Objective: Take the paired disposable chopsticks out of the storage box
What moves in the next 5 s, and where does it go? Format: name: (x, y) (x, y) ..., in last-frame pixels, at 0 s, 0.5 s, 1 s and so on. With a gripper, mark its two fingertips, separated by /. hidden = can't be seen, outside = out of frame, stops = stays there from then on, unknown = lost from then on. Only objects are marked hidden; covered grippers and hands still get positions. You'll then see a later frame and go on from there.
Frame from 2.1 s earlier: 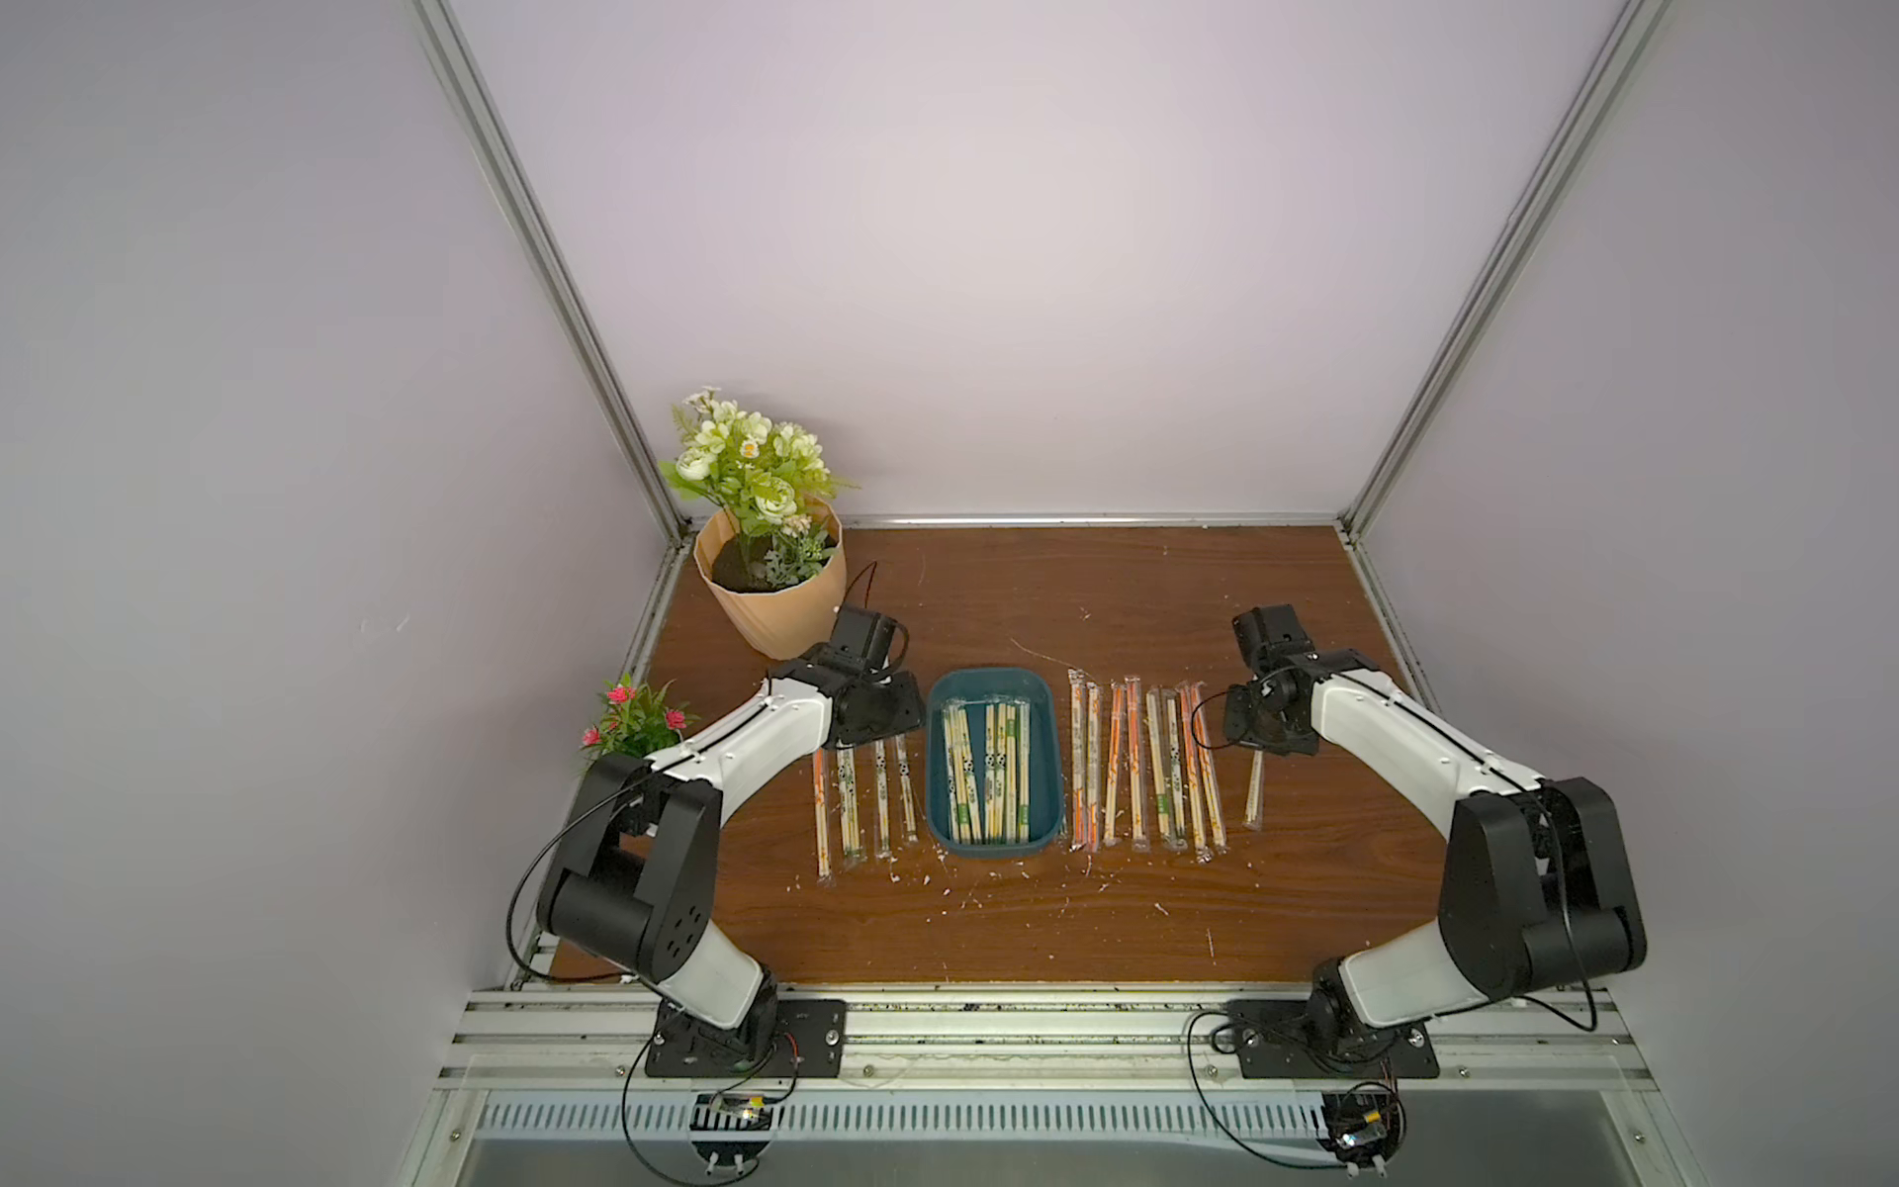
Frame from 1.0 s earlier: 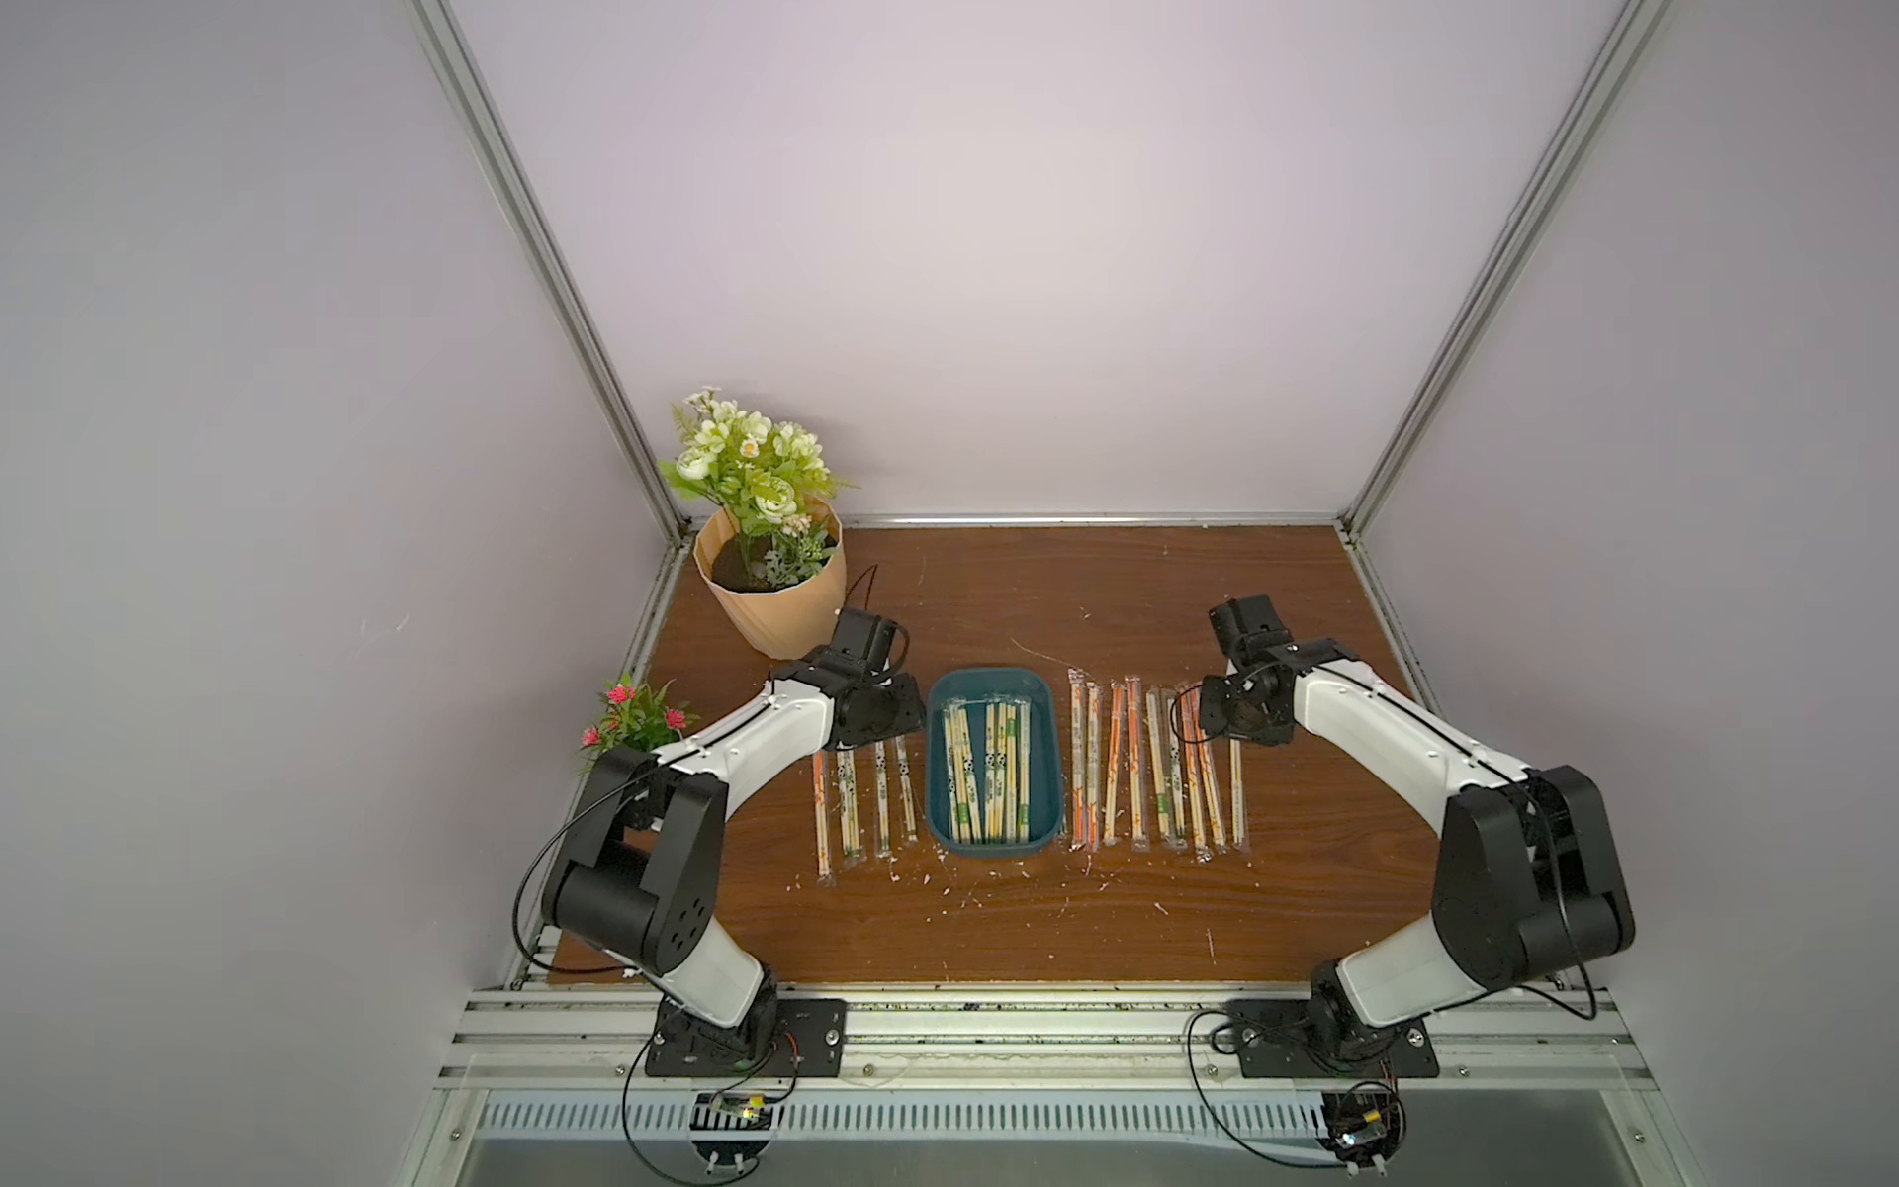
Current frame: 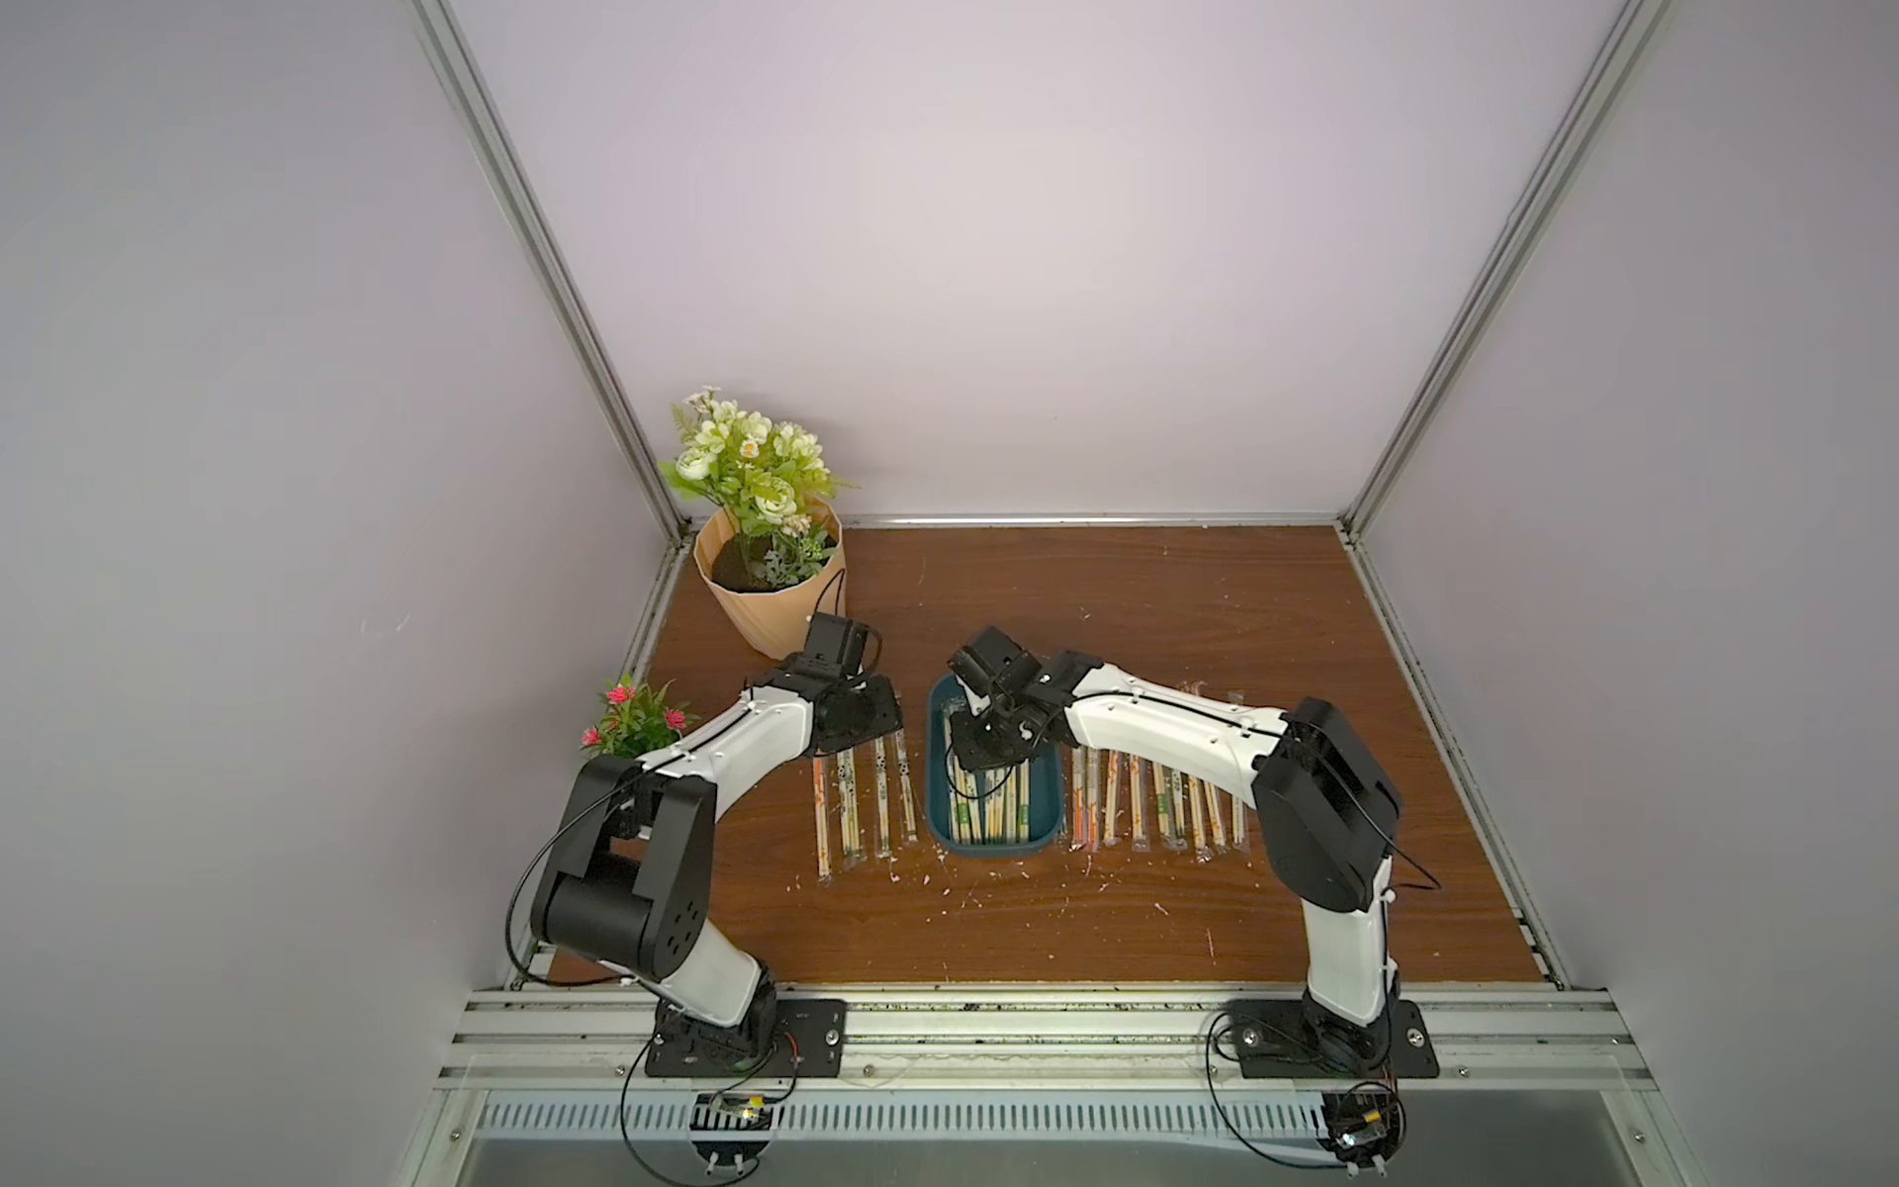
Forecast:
wrapped chopstick pair: (976, 772) (976, 772) (976, 772) (979, 771) (985, 767) (983, 758) (985, 735) (1041, 707) (1172, 727) (1268, 761) (1250, 744)
robot's right gripper: (959, 750)/(974, 747) (957, 761)/(972, 758) (957, 767)/(972, 763) (961, 765)/(975, 761) (974, 764)/(979, 763) (966, 761)/(968, 761) (983, 736)/(984, 736) (1030, 693)/(1031, 693) (1199, 714)/(1200, 714) (1285, 731)/(1286, 731) (1254, 746)/(1278, 749)

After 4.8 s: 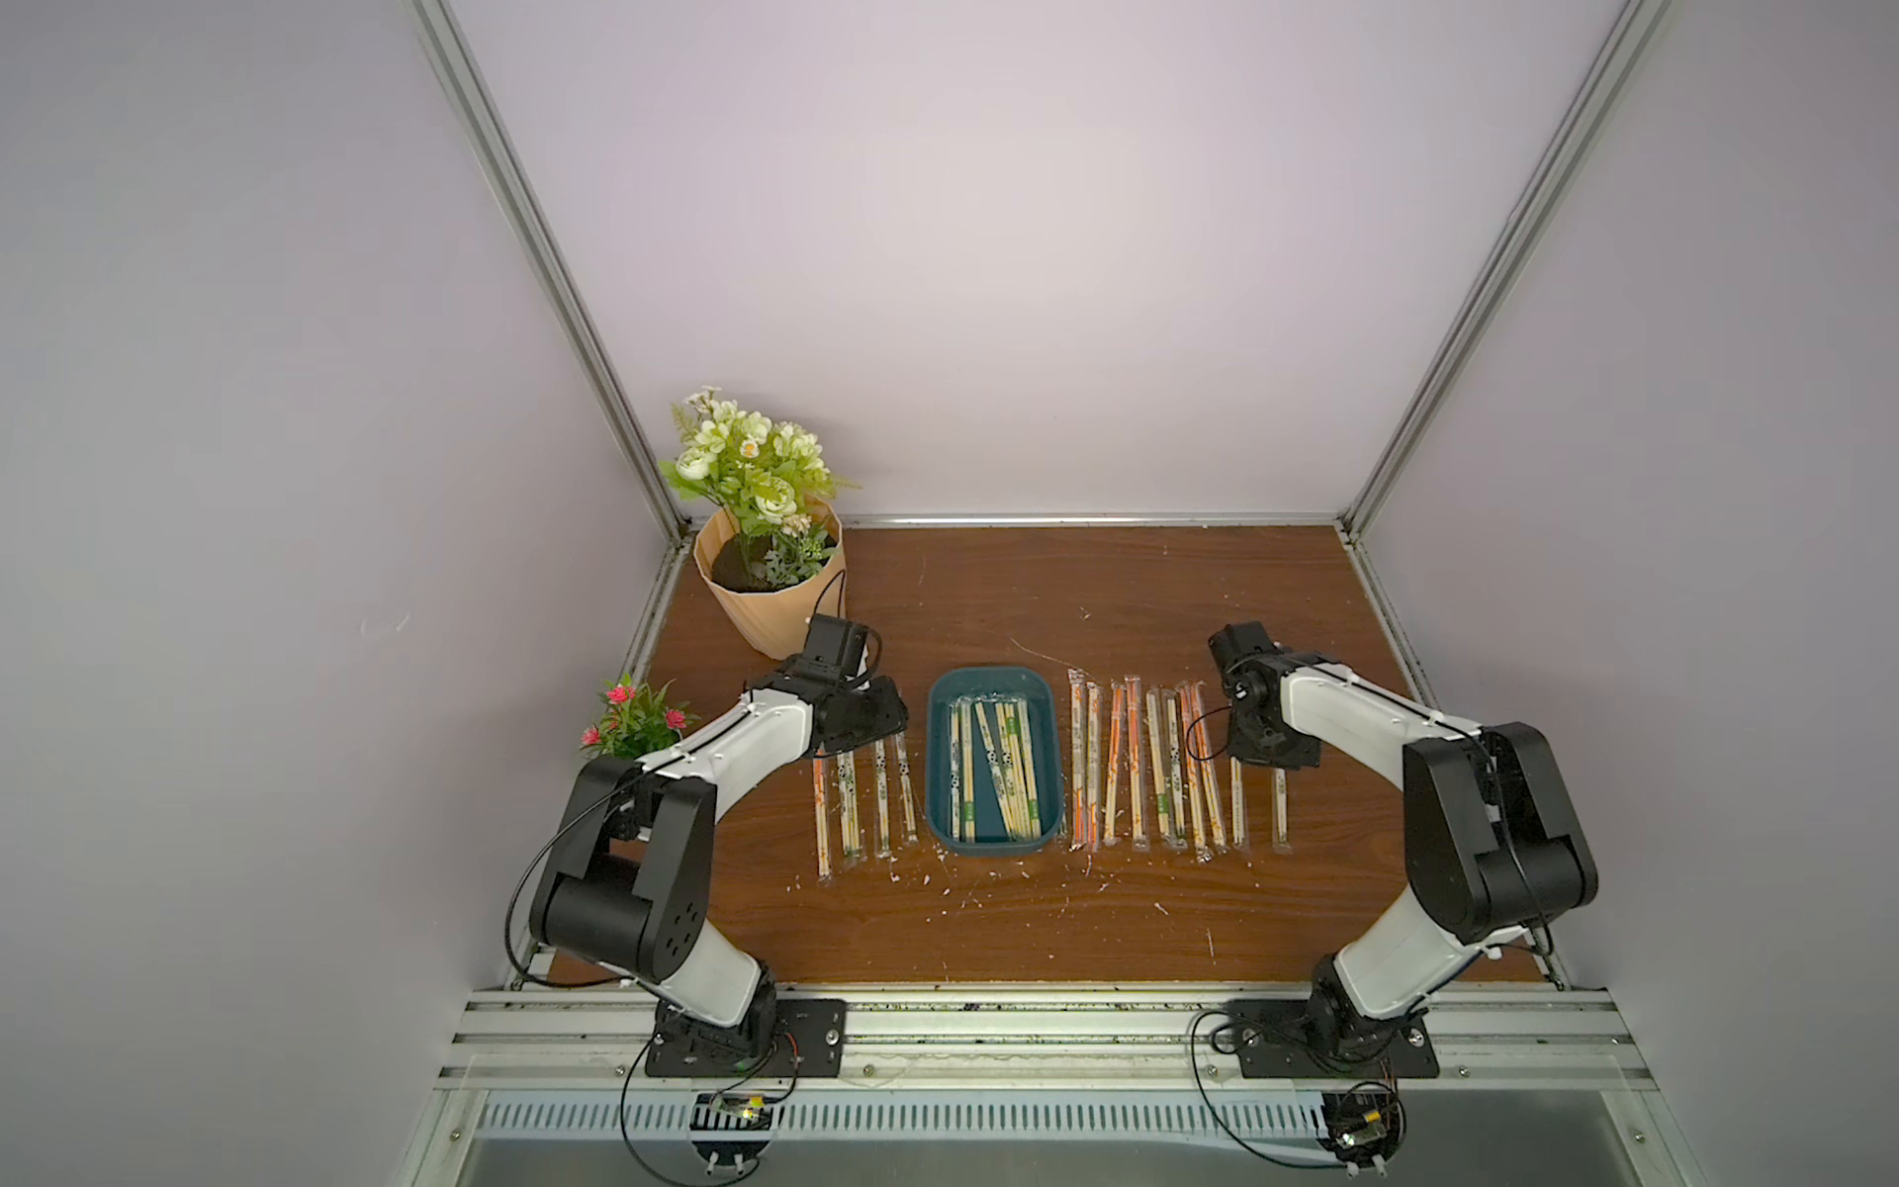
wrapped chopstick pair: (1279, 772) (1208, 703) (1237, 728) (1267, 764) (1269, 769) (1266, 771) (1264, 772) (1264, 772) hidden hidden hidden
robot's left gripper: (884, 725)/(910, 712) (884, 724)/(910, 711) (884, 723)/(910, 710) (883, 719)/(909, 707) (921, 698)/(949, 687) (1036, 684)/(1063, 678) (909, 663)/(937, 648) (858, 699)/(886, 681) stops
robot's right gripper: (1276, 751)/(1287, 752) (1209, 691)/(1237, 698) (1225, 693)/(1254, 698) (1277, 766)/(1311, 779) (1270, 732)/(1303, 748) (1250, 666)/(1279, 683) (1107, 691)/(1132, 697) (986, 727)/(1002, 725) (978, 749)/(991, 745) stops

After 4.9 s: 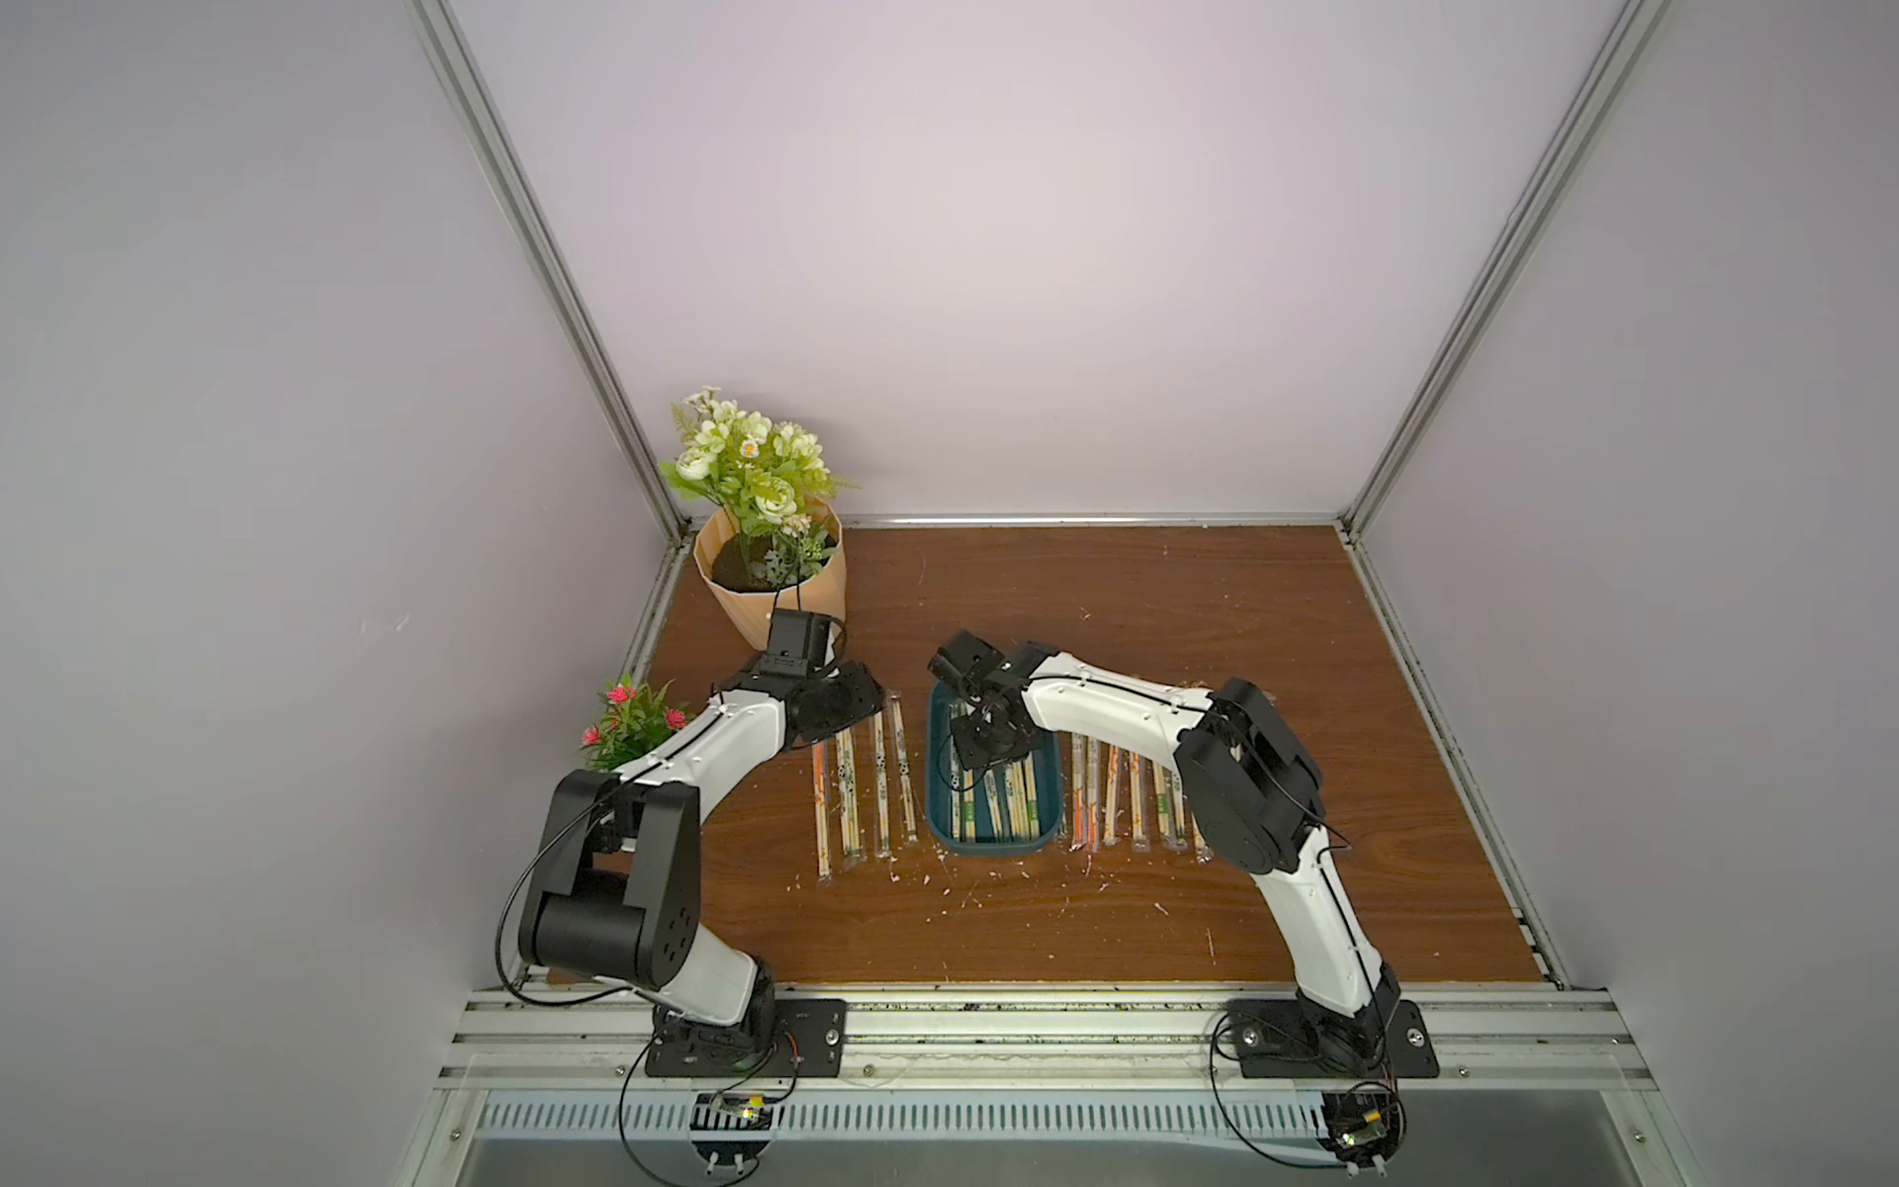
wrapped chopstick pair: (988, 769) (988, 763) (991, 742) (1058, 707) (1205, 737) (1297, 766) stops
robot's right gripper: (975, 756)/(991, 750) (982, 754)/(986, 753) (979, 738)/(983, 737) (1039, 686)/(1042, 686) (1220, 708)/(1224, 708) (1308, 742)/(1312, 742) (1286, 736)/(1308, 740) (1113, 674)/(1134, 675) (977, 720)/(997, 717) (953, 744)/(973, 739) (959, 764)/(977, 759)

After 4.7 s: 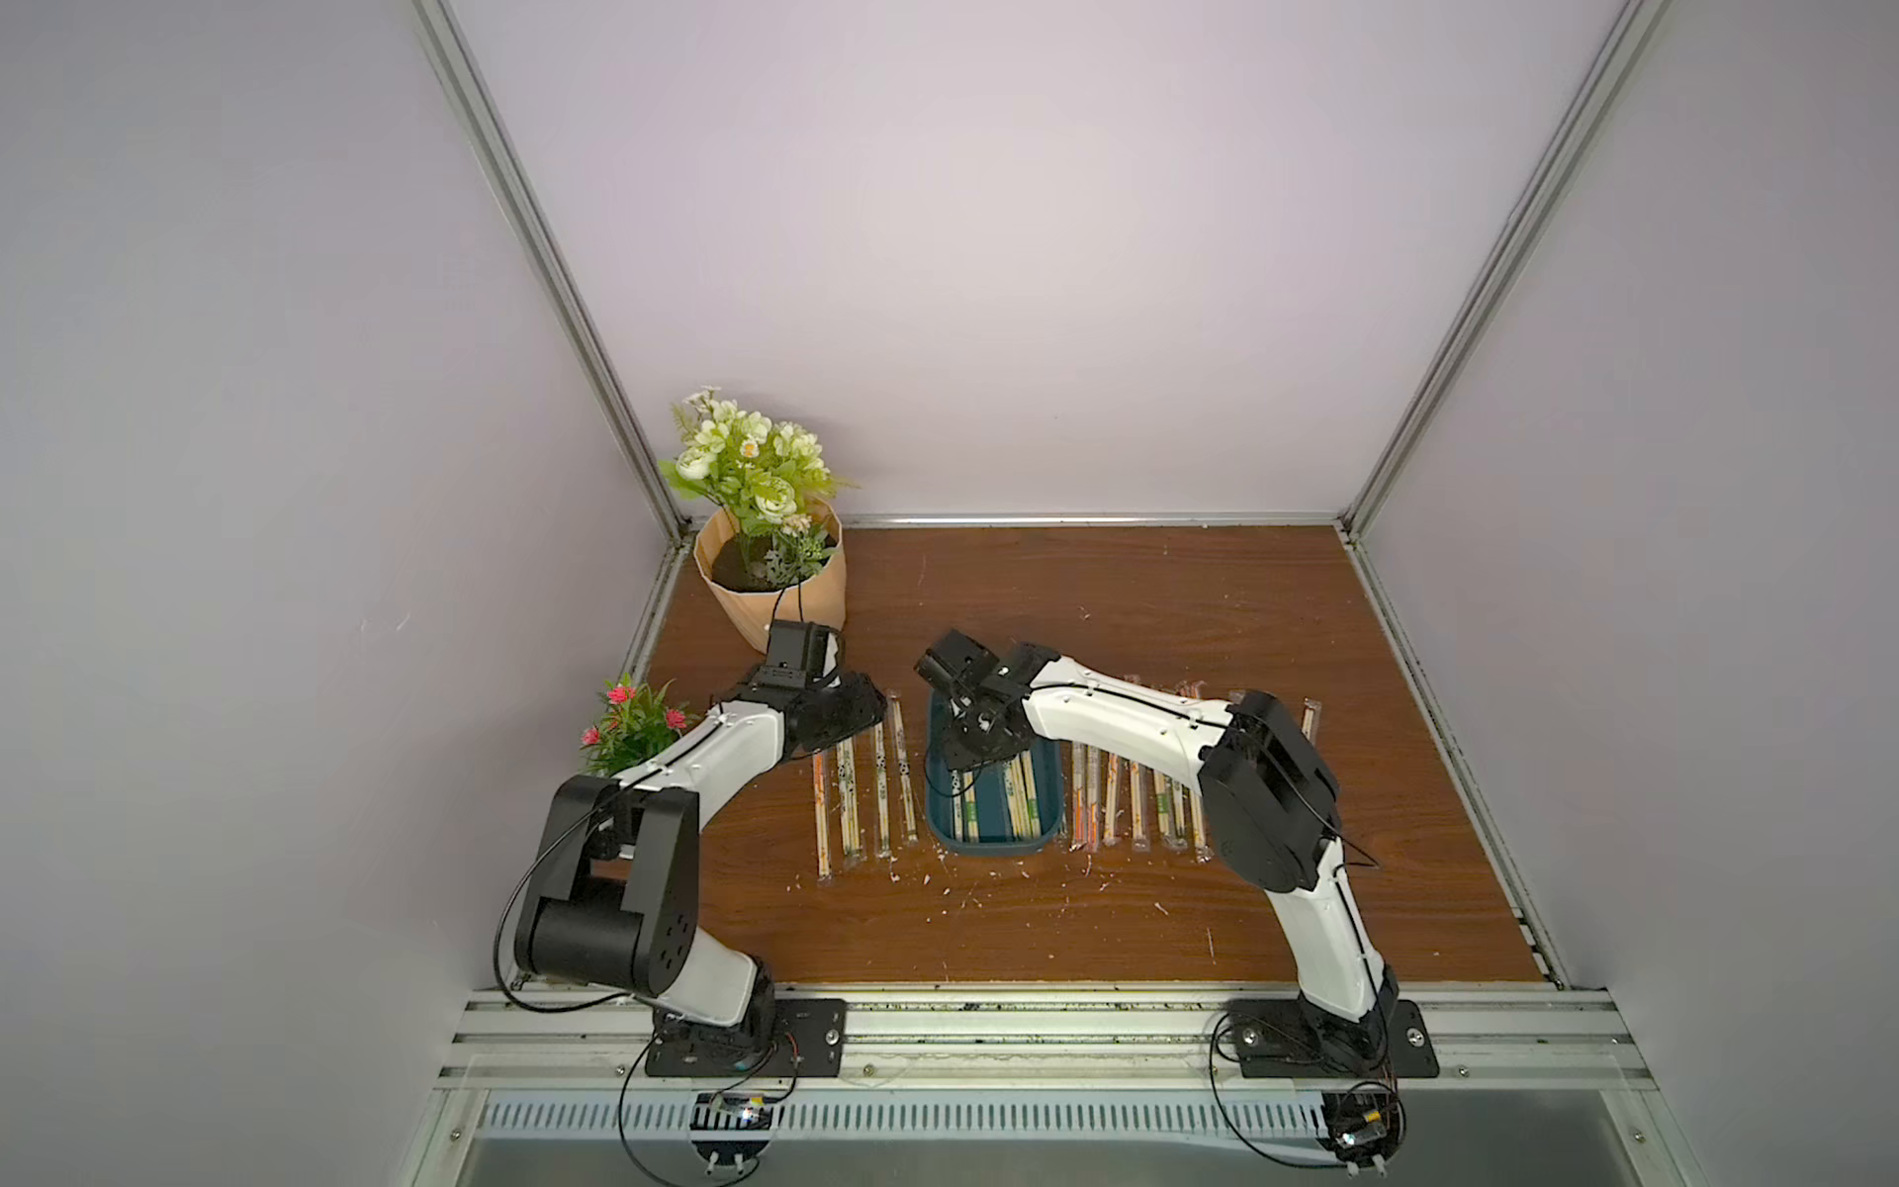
wrapped chopstick pair: (955, 772) (958, 772) (961, 772) (964, 772) (964, 772) (964, 772) (964, 772) (967, 769) (979, 733) (1122, 742) (1218, 757)
robot's right gripper: (955, 752)/(974, 747) (956, 765)/(973, 760) (963, 757)/(968, 755) (969, 753)/(971, 752) (959, 751)/(972, 748) (949, 763)/(961, 759) (952, 774)/(965, 770) (958, 767)/(961, 766) (976, 718)/(979, 717) (1132, 691)/(1136, 691) (1232, 725)/(1236, 725)

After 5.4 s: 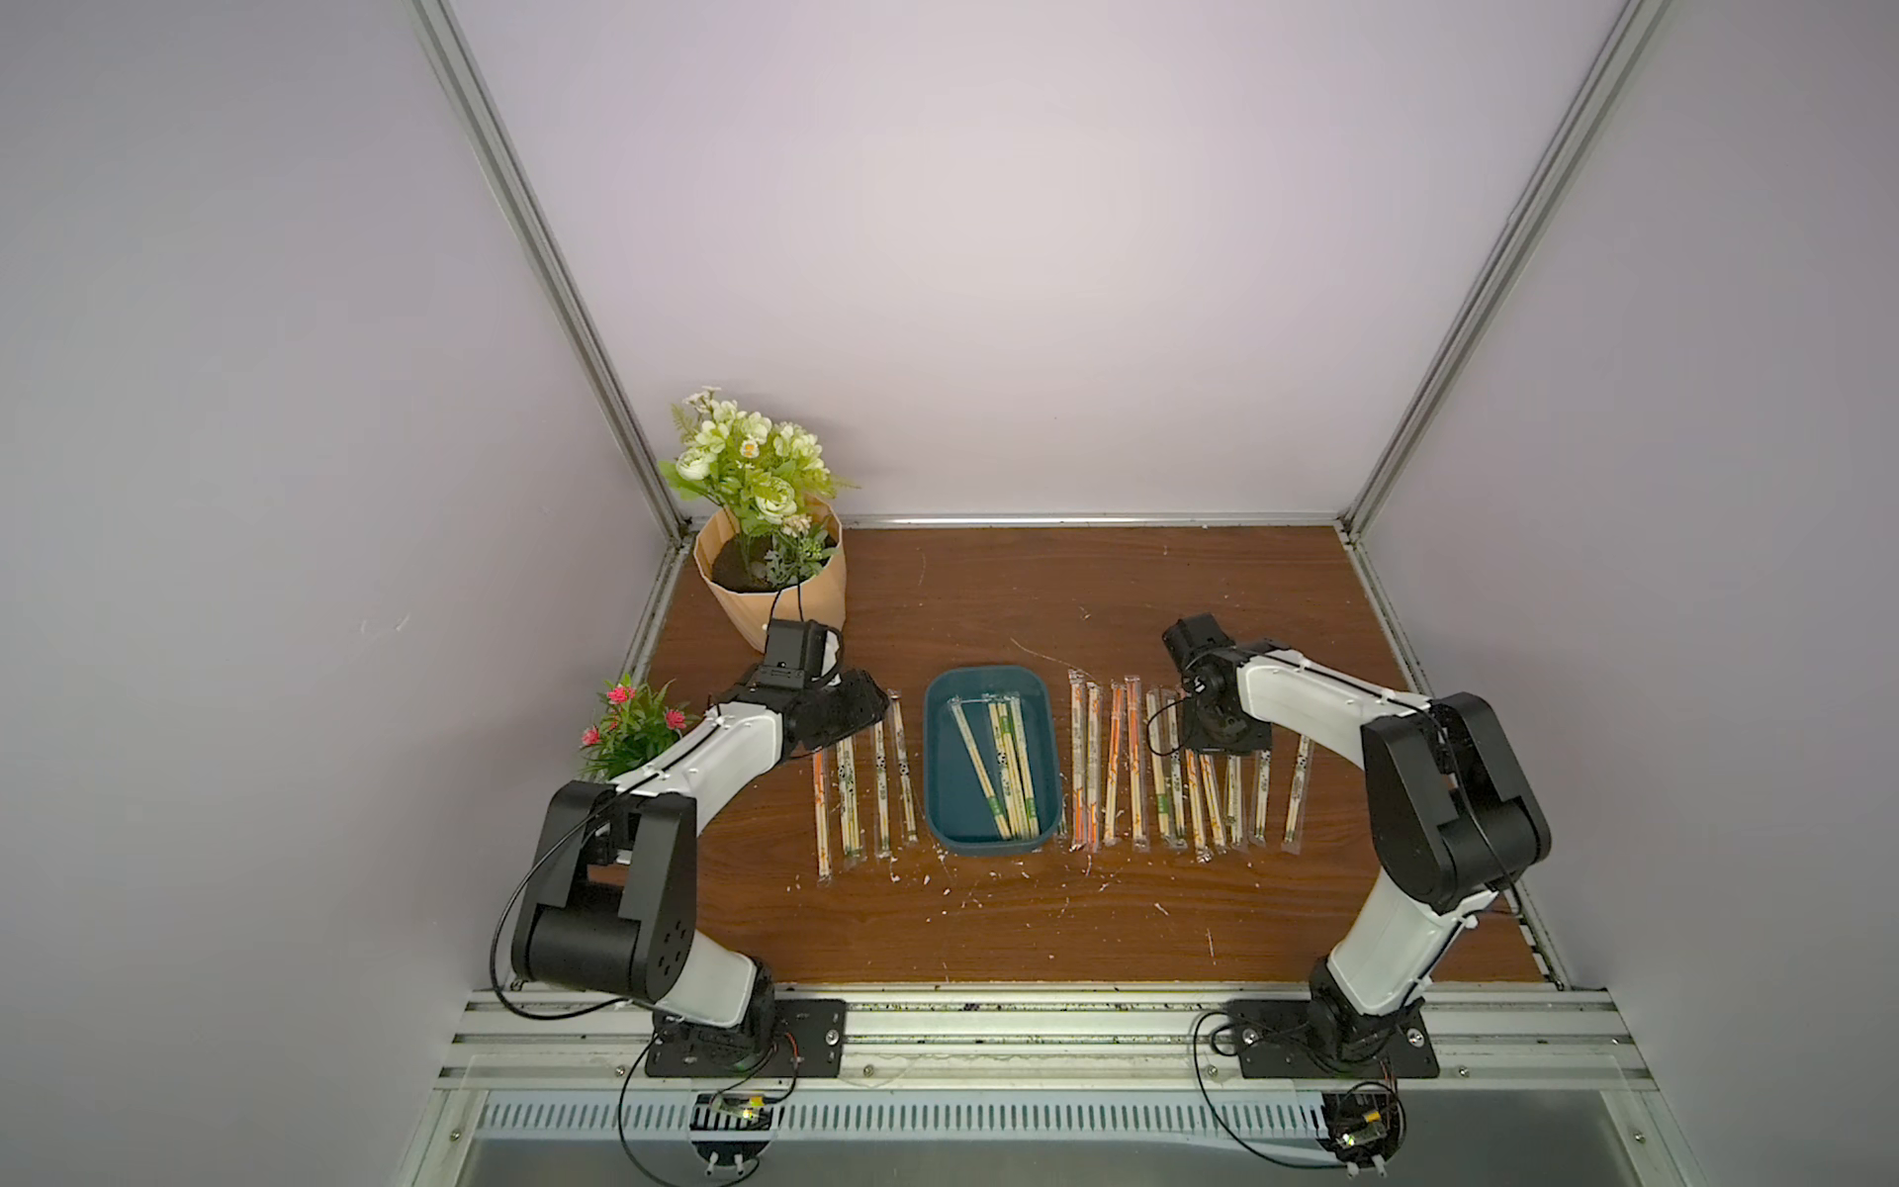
robot's right gripper: (1226, 739)/(1234, 739) (1193, 721)/(1215, 723) (1010, 694)/(1034, 692) (944, 748)/(967, 740) (955, 751)/(977, 743) (959, 739)/(964, 737) (966, 729)/(968, 728) (988, 740)/(1005, 735) stops

